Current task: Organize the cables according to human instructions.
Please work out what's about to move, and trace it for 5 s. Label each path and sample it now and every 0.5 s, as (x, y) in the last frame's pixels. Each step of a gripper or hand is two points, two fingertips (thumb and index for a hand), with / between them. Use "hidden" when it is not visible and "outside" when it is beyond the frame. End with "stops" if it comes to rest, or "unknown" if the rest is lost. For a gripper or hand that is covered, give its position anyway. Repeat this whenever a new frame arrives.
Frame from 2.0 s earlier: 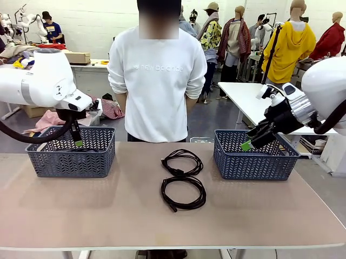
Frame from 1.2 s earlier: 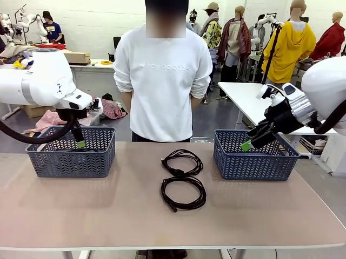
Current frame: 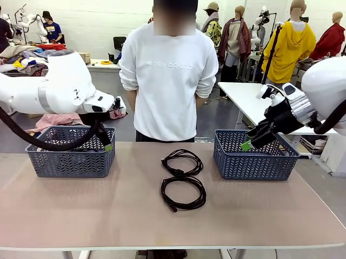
hand on the left: outside outside outside outside outside (134, 138)/(132, 141) (129, 139)/(127, 142) (127, 140)/(125, 142) (130, 140)/(128, 142) (134, 140)/(132, 142) (136, 140)/(134, 142)
hand on the right: outside outside outside outside outside (201, 119)/(205, 122) (228, 116)/(237, 125) (235, 116)/(244, 126) (238, 117)/(247, 127) (240, 117)/(249, 128) (242, 117)/(250, 128)
robot's left gripper: (107, 148)/(100, 135) (120, 162)/(113, 149) (117, 168)/(110, 154) stops
robot's right gripper: (248, 136)/(243, 147) (248, 136)/(243, 147) (248, 136)/(243, 147) (248, 136)/(243, 147) (248, 136)/(243, 147) (248, 136)/(243, 147) (248, 136)/(243, 147) (248, 136)/(243, 147) (248, 136)/(243, 147) (242, 142)/(235, 153) (222, 154)/(211, 162)

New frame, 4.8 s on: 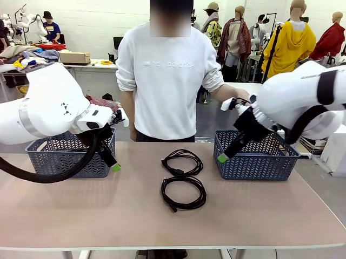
robot's right gripper: (230, 150)/(220, 160) (212, 157)/(199, 165) (211, 156)/(198, 164) (210, 158)/(197, 165) (205, 168)/(186, 175) (194, 174)/(175, 181) (187, 184)/(168, 191) (184, 189)/(165, 199) (180, 191)/(161, 200) (178, 192)/(159, 201) (173, 196)/(161, 203)

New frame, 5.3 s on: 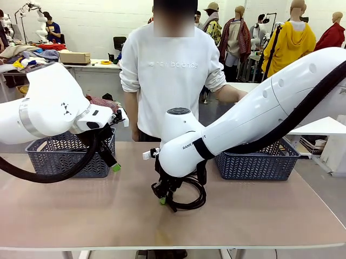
coiled black cable: (184, 194) (183, 191) (182, 193) (199, 173) (216, 153) (232, 134) (235, 133) (238, 133) (243, 132) (250, 132) (254, 133)
robot's right gripper: (170, 199)/(163, 203) (167, 200)/(164, 201) (165, 202)/(163, 203) (169, 191)/(167, 193) (207, 168)/(206, 170) (238, 147)/(239, 149) (245, 143)/(246, 144) (245, 143)/(245, 145) (252, 142)/(252, 144) (262, 142)/(263, 144) (259, 143)/(260, 144)

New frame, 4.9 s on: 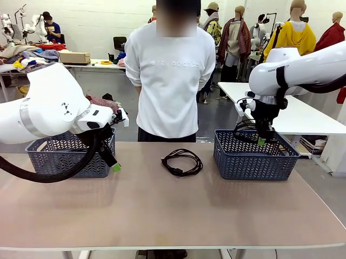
coiled black cable: (254, 132) (252, 134) (252, 146) (251, 158) stops
robot's right gripper: (260, 143)/(261, 144) (257, 143)/(258, 145) (256, 141)/(259, 147) (255, 137)/(260, 146) (255, 134)/(261, 145) (256, 134)/(261, 145) (251, 133)/(256, 144) (245, 135)/(242, 145) (239, 133)/(232, 145) (239, 135)/(231, 147) (239, 136)/(231, 148)

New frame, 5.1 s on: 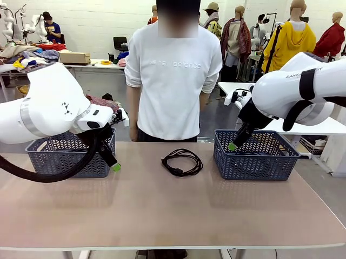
hand on the left: (136, 140)/(134, 142) (116, 112)/(108, 121) (88, 120)/(81, 131) (88, 122)/(82, 134) (90, 125)/(85, 137) (93, 128)/(89, 140) (94, 127)/(90, 139) (95, 127)/(91, 139) (96, 127)/(92, 138) (99, 126)/(95, 138) (101, 126)/(97, 138)
robot's left gripper: (118, 169)/(110, 154) (118, 169)/(110, 154) (118, 169)/(110, 154) (118, 169)/(110, 154) (120, 168)/(114, 153) (139, 161)/(142, 146) (148, 160)/(158, 147) (150, 160)/(160, 148) (152, 162)/(162, 150) (156, 165)/(169, 155) (163, 170)/(176, 160)

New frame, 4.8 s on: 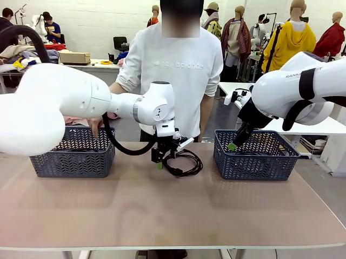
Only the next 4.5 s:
coiled black cable: (182, 163) (182, 163) (182, 163) (182, 163) (183, 163) (181, 162) (179, 145) (156, 123) (118, 114) (96, 119)
hand on the left: (100, 126)/(96, 138) (103, 126)/(99, 138) (103, 127)/(99, 138) (104, 129)/(100, 138) (107, 130)/(100, 138) (107, 130)/(101, 138) (115, 115)/(108, 123) (136, 128)/(134, 133) outside outside
robot's left gripper: (161, 168)/(174, 158) (163, 172)/(176, 163) (162, 173)/(175, 164) (164, 173)/(174, 167) (168, 172)/(172, 170) (170, 171)/(170, 170) (171, 158)/(172, 157) (152, 135)/(153, 134) (119, 127)/(120, 126) (94, 132)/(95, 131)

